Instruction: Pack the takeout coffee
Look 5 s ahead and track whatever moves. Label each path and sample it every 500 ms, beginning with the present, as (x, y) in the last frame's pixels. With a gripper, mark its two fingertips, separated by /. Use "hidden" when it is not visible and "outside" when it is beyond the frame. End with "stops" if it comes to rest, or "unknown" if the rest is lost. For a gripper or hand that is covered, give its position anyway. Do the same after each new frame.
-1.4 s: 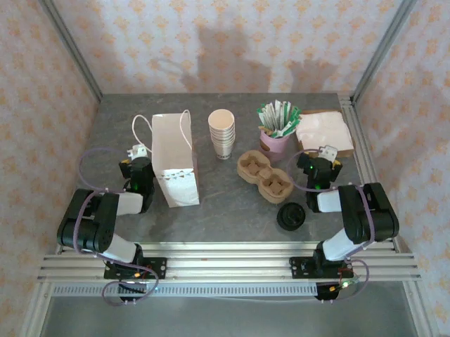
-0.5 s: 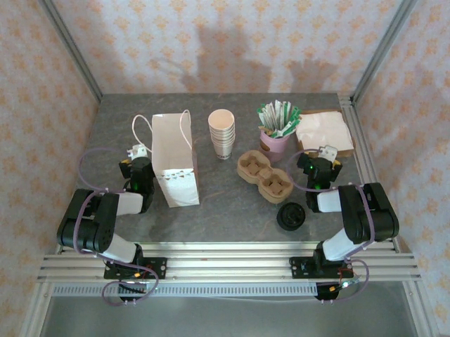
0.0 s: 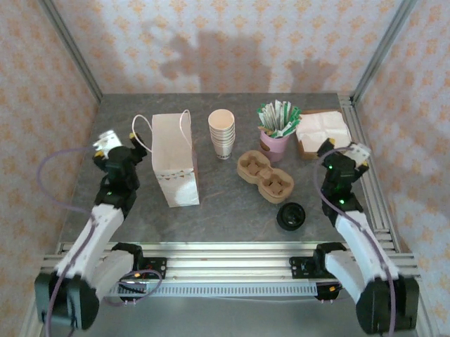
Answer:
black paper coffee cup: (221, 124) (221, 124) (221, 124) (221, 124) (221, 124) (221, 124) (221, 124) (220, 124) (218, 124) (218, 118) (218, 110)
robot's left gripper: (104, 149)/(131, 136) (99, 150)/(126, 136) (113, 160)/(139, 149) (112, 163)/(138, 152) stops
robot's right gripper: (334, 142)/(358, 157) (342, 118)/(362, 135) (242, 109)/(257, 112) (223, 120)/(232, 122) (230, 121)/(238, 123) (229, 121)/(235, 123) (229, 119)/(234, 121) (230, 120)/(233, 121) (230, 120)/(230, 120) (229, 120)/(230, 120) (230, 108)/(230, 108)

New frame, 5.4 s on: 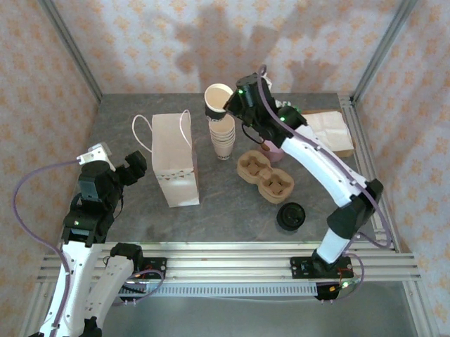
black paper coffee cup: (218, 103) (225, 144) (233, 186) (235, 202) stops
robot's left gripper: (112, 165)/(137, 153) (111, 166)/(136, 154) (125, 177)/(146, 171) (158, 193)/(169, 196) (168, 195)/(178, 194) (168, 181)/(179, 178) (164, 178)/(176, 175) (165, 183)/(177, 182) (172, 188)/(183, 189) stops
robot's right gripper: (234, 100)/(234, 100) (238, 137)/(239, 137) (250, 193)/(250, 193) (250, 191)/(250, 191) (249, 191)/(249, 191) (248, 195)/(248, 195) (247, 197)/(251, 197) (247, 188)/(260, 190) (284, 197)/(307, 205) (288, 209)/(309, 220) (287, 209)/(304, 221)

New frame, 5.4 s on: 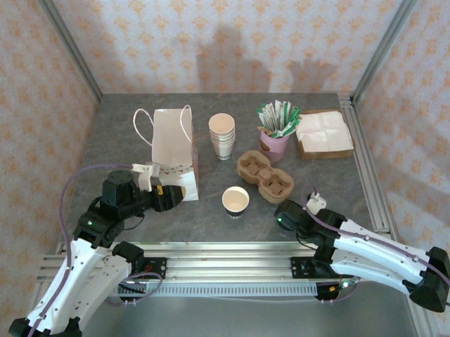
black plastic cup lid: (291, 215) (291, 215) (291, 215) (291, 215) (291, 214) (288, 211) (270, 198) (250, 196) (236, 196) stops
robot's left gripper: (173, 189)/(185, 189) (173, 189)/(185, 189) (173, 189)/(185, 189) (173, 189)/(185, 189) (173, 189)/(185, 189) (173, 189)/(185, 189) (174, 190)/(186, 190) (179, 196)/(191, 197) (179, 203)/(191, 203) (182, 206)/(194, 206) (184, 207)/(196, 206)
robot's right gripper: (287, 210)/(304, 222) (284, 209)/(303, 221) (283, 207)/(302, 220) (284, 209)/(302, 220) (286, 207)/(302, 217) (287, 204)/(305, 212) (268, 193)/(287, 195) (238, 196)/(257, 193) (229, 196)/(247, 193) stops

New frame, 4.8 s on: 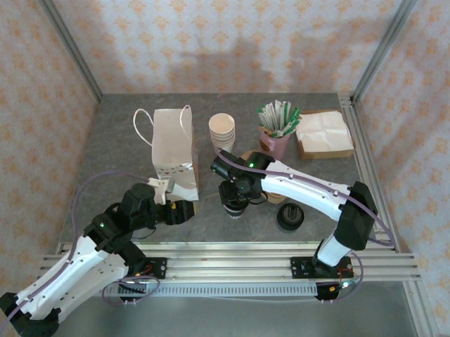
black paper coffee cup: (236, 202) (235, 203) (235, 203) (235, 204) (234, 204) (234, 204) (234, 204) (230, 203) (225, 203) stops
black plastic cup lid: (235, 198) (234, 199) (234, 199) (234, 199) (234, 200) (234, 200) (234, 200) (230, 200) (225, 200) stops
robot's left gripper: (184, 207)/(196, 207) (185, 208)/(197, 208) (185, 208)/(198, 208) (185, 208)/(198, 208) (186, 209)/(198, 208) (188, 209)/(200, 209) (188, 210)/(200, 210) (188, 210)/(201, 210) (192, 211)/(204, 211) (196, 209)/(206, 209) (203, 208)/(211, 207)
robot's right gripper: (228, 198)/(246, 194) (228, 199)/(246, 196) (227, 200)/(245, 196) (227, 202)/(245, 198) (227, 204)/(245, 200) (227, 203)/(245, 199) (225, 202)/(244, 198) (223, 202)/(244, 197) (222, 197)/(244, 194) (223, 195)/(242, 193) (231, 186)/(246, 190)

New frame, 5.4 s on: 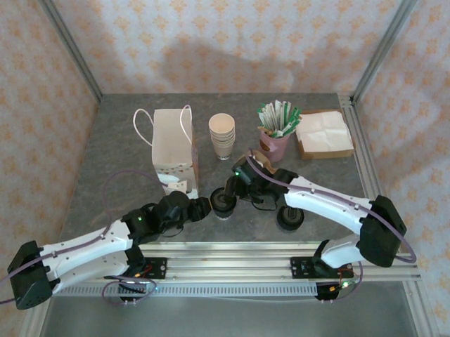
robot's right gripper: (230, 188)/(245, 192) (232, 193)/(247, 198) (237, 201)/(251, 207) (239, 198)/(254, 204) (241, 201)/(252, 204) (234, 208)/(245, 211) (224, 215)/(237, 217) (234, 201)/(244, 204) (231, 203)/(238, 205) stops

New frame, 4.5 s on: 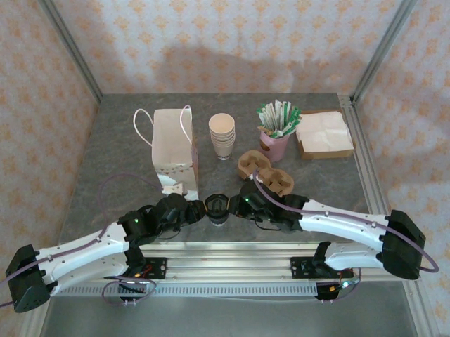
black paper coffee cup: (217, 210) (218, 209) (218, 207) (221, 209) (225, 207) (227, 207) (231, 208) (243, 213) (245, 222) (244, 224) (244, 227)
black plastic cup lid: (217, 205) (218, 204) (218, 202) (221, 204) (224, 203) (226, 203) (229, 204) (231, 210) (229, 221) (229, 224) (229, 228)
robot's left gripper: (199, 208)/(205, 206) (202, 207)/(206, 206) (202, 205)/(206, 203) (203, 206)/(208, 204) (203, 207)/(210, 205) (206, 203)/(214, 202) (209, 205)/(221, 204) (208, 212)/(220, 211) (207, 207)/(219, 206) (196, 203)/(209, 202) (189, 207)/(202, 205)
robot's right gripper: (231, 205)/(237, 206) (230, 204)/(235, 206) (230, 207)/(233, 208) (234, 205)/(240, 207) (237, 203)/(245, 204) (239, 204)/(247, 206) (241, 204)/(249, 206) (239, 199)/(249, 201) (239, 204)/(258, 204) (240, 226)/(252, 203) (254, 250)/(252, 223)

